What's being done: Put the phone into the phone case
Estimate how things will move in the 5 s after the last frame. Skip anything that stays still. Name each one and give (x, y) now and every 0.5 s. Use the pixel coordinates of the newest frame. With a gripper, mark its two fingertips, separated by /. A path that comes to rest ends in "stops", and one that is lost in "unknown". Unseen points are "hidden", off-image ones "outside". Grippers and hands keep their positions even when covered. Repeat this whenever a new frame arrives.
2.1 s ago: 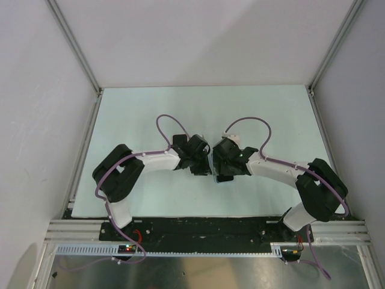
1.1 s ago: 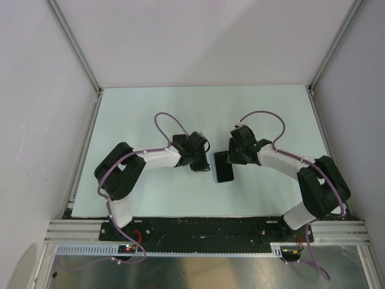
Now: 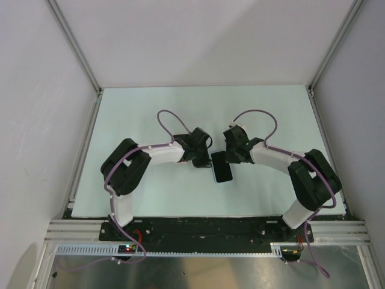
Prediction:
robot's left gripper: (210, 166)/(211, 166) (206, 172)/(207, 172) (211, 178)/(212, 177) (212, 178)/(213, 178) (214, 178)/(214, 178) (215, 178)/(215, 178) (215, 178)/(215, 178) (213, 174)/(213, 174) (217, 190)/(217, 190) (219, 187)/(219, 187) (213, 184)/(213, 184)
robot's right gripper: (227, 161)/(228, 161) (226, 160)/(230, 160) (232, 173)/(233, 173) (232, 176)/(232, 176) (232, 176)/(232, 176) (231, 178)/(231, 178) (219, 174)/(219, 174) (232, 154)/(233, 154) (220, 144)/(220, 144) (221, 150)/(221, 150) (233, 155)/(234, 155)

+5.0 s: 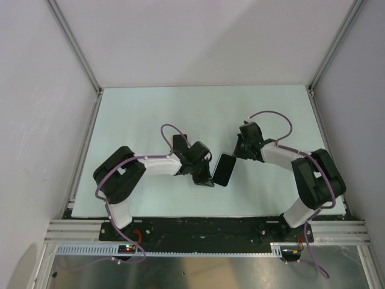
robot's left gripper: (213, 184)/(213, 184) (203, 171)/(203, 171) (203, 167)/(203, 167) (204, 173)/(204, 173) (206, 177)/(206, 177) (208, 175)/(208, 175) (210, 173)/(210, 173) (209, 175)/(209, 175) (208, 180)/(208, 180) (205, 182)/(205, 182) (204, 183)/(204, 183)
robot's right gripper: (233, 155)/(233, 155) (241, 169)/(243, 169) (238, 162)/(242, 163) (238, 160)/(240, 161) (238, 161)/(239, 161) (238, 162)/(238, 162) (231, 157)/(231, 157) (229, 160)/(232, 160) (240, 170)/(243, 170) (240, 166)/(243, 167) (238, 166)/(240, 167)

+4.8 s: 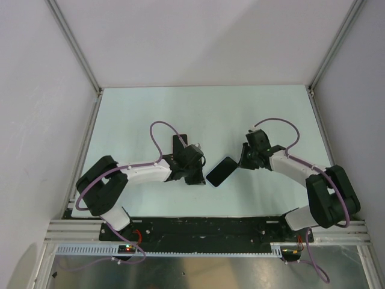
black phone: (221, 172) (221, 172) (221, 172) (221, 172) (222, 172) (222, 172) (217, 175) (212, 176) stops
light blue phone case: (221, 172) (221, 172) (221, 172) (221, 172) (222, 172) (222, 172) (217, 175) (212, 177) stops
robot's left gripper: (204, 183)/(204, 183) (204, 183)/(204, 183) (205, 183)/(205, 183) (205, 182)/(205, 182) (205, 181)/(205, 181) (205, 181)/(205, 181) (205, 182)/(205, 182) (190, 185)/(190, 185) (185, 185)/(185, 185) stops
robot's right gripper: (238, 165)/(241, 166) (237, 166)/(239, 167) (237, 166)/(238, 166) (237, 167)/(238, 168) (237, 164)/(241, 165) (238, 161)/(241, 161) (239, 169)/(242, 169) (227, 181)/(229, 181) (230, 169)/(232, 169) (229, 172)/(230, 172) (229, 172)/(230, 172)

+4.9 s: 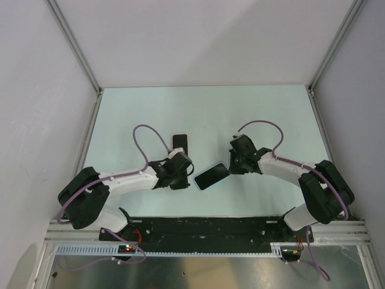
black phone: (212, 176) (212, 176) (212, 176) (212, 176) (212, 176) (212, 176) (212, 176) (212, 176) (212, 176) (210, 161) (206, 145)
light blue phone case: (212, 177) (212, 177) (212, 177) (212, 177) (212, 177) (212, 177) (212, 177) (212, 177) (212, 177) (210, 162) (206, 146)
robot's left gripper: (187, 185)/(187, 185) (187, 185)/(187, 185) (189, 183)/(189, 183) (194, 177)/(197, 177) (205, 167)/(220, 173) (200, 170)/(215, 180) (200, 169)/(214, 180) (206, 170)/(220, 182) (209, 170)/(221, 183) (207, 160)/(219, 167) (200, 141)/(214, 141)
robot's right gripper: (229, 172)/(230, 172) (229, 173)/(229, 173) (225, 172)/(225, 172) (225, 170)/(225, 170) (228, 172)/(230, 172) (224, 171)/(226, 171) (222, 168)/(224, 168) (235, 173)/(238, 174) (242, 164)/(246, 166) (245, 165)/(248, 166) (246, 167)/(249, 169)

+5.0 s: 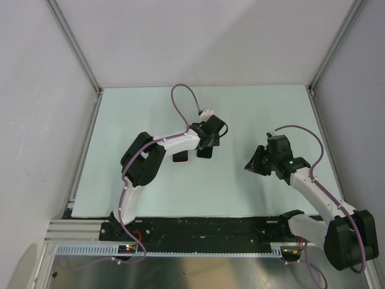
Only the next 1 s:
robot's left gripper: (200, 141)/(214, 141) (197, 145)/(213, 141) (193, 132)/(213, 128)

